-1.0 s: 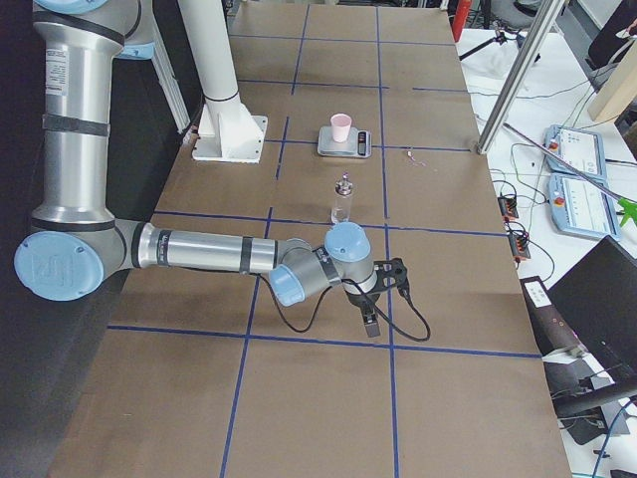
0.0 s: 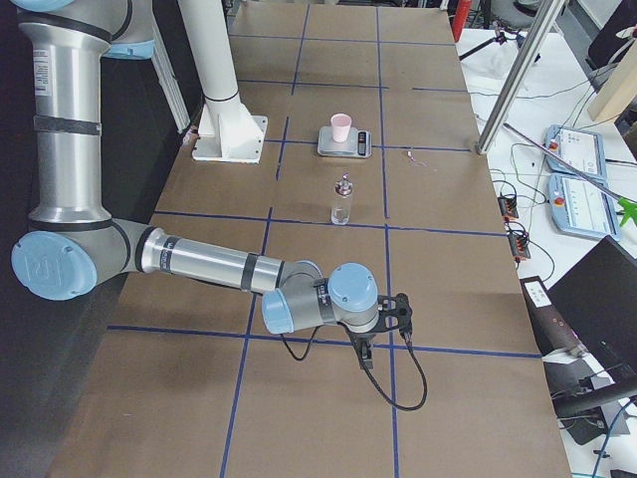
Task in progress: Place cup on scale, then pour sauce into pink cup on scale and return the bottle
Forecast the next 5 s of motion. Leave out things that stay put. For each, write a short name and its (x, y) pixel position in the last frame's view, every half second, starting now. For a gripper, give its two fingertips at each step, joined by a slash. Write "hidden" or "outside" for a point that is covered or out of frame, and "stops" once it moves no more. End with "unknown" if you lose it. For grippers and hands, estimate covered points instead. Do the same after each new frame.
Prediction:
robot's right gripper: (365, 323)/(368, 359) (362, 317)/(366, 353) (351, 336)/(357, 373) (339, 345)/(344, 382) (332, 340)/(337, 378) (323, 341)/(326, 378) (322, 341)/(326, 378) (333, 337)/(338, 373) stops

